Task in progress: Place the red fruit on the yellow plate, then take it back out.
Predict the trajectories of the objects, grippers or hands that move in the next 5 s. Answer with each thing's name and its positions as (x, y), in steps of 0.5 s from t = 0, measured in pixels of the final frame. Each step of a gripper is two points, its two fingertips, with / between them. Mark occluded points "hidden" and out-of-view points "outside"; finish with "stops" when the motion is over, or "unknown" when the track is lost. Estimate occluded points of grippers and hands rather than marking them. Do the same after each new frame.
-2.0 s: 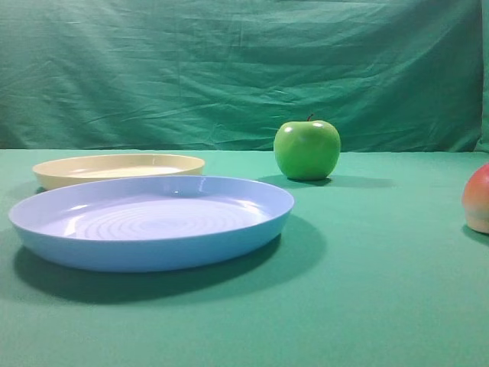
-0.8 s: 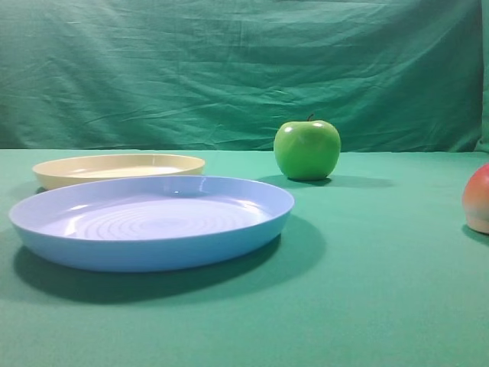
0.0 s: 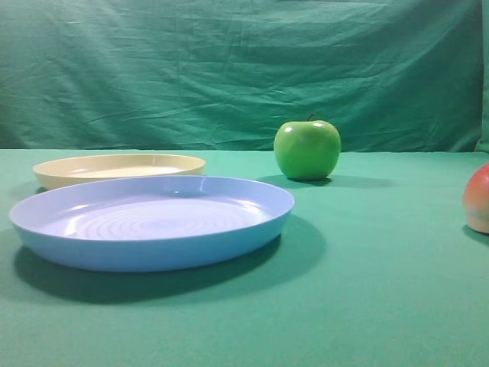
red fruit: (487, 198) (487, 198) (487, 198) (487, 198) (487, 198) (487, 182) (412, 101) (253, 17) (154, 100) (129, 150) (120, 158)
black robot gripper: outside outside outside outside (467, 195)/(487, 181) (460, 213)/(487, 199) (460, 188)/(487, 176) outside (119, 107)/(173, 88) (109, 108)/(164, 97) (124, 54)/(170, 53)

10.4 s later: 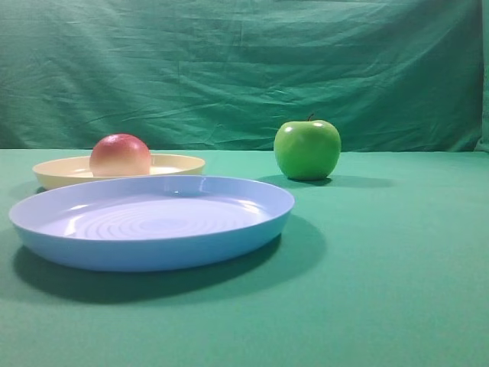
red fruit: (120, 158) (120, 158) (120, 158) (120, 158) (121, 158) (131, 147) (171, 73) (345, 17) hidden hidden hidden
black robot gripper: outside outside outside (102, 89)/(161, 89) (92, 146)/(164, 140) (106, 166)/(164, 160) (162, 90)/(194, 82) (333, 31)/(372, 22) outside outside outside

